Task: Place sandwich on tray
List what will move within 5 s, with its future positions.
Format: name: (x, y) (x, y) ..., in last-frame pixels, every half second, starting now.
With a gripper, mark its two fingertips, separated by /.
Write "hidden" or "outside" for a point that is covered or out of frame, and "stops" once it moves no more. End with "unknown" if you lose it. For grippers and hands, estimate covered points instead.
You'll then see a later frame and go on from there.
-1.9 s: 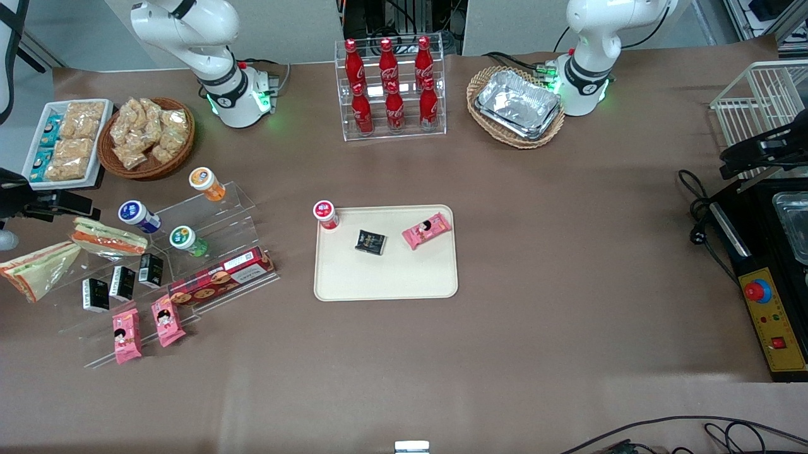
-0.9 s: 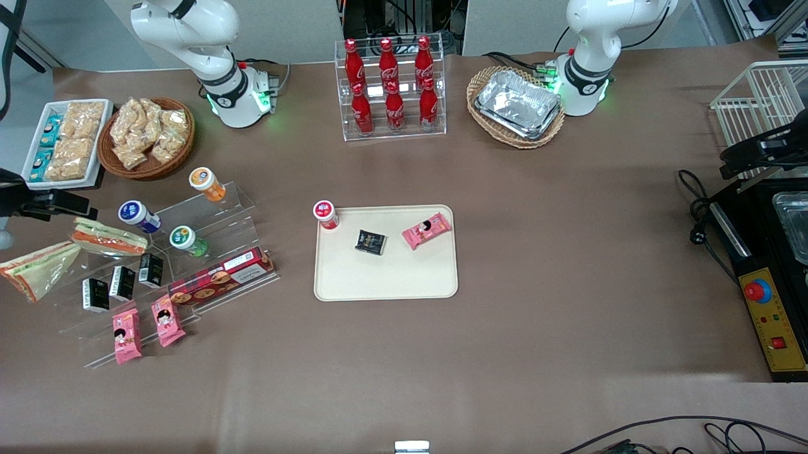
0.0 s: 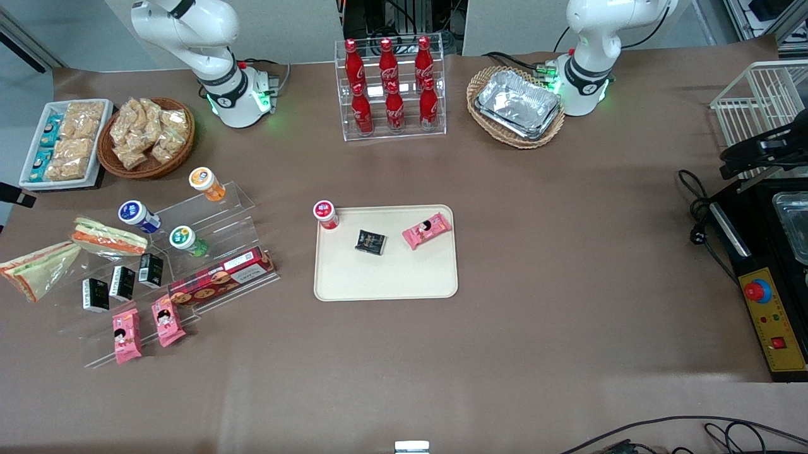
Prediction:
wrapped triangular sandwich: (40, 269) (40, 269) (40, 269) (40, 269) (40, 269) (40, 269) (40, 269) (40, 269) (32, 265) (57, 269) (102, 277)
gripper: outside/(34, 204) outside/(23, 204) outside/(18, 207) outside/(3, 221) outside (7, 246)/(28, 271) (22, 254)/(42, 278) (30, 260)/(44, 275) (31, 264)/(38, 271) outside/(9, 261) (42, 274)/(55, 271)

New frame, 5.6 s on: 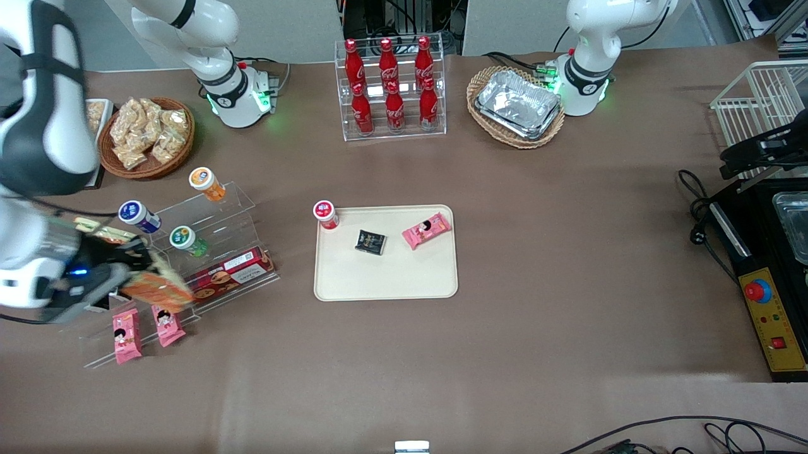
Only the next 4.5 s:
wrapped triangular sandwich: (155, 286) (278, 271) (336, 269) (352, 274) (363, 275) (375, 275) (385, 276) stops
gripper: (145, 282)/(157, 273) (262, 270)/(269, 259) (323, 269)/(327, 257) (354, 279)/(357, 265) (373, 285)/(375, 271) (386, 279)/(387, 266) (372, 297)/(379, 266) (312, 308)/(334, 273) (196, 290)/(236, 263) (79, 254)/(128, 235)

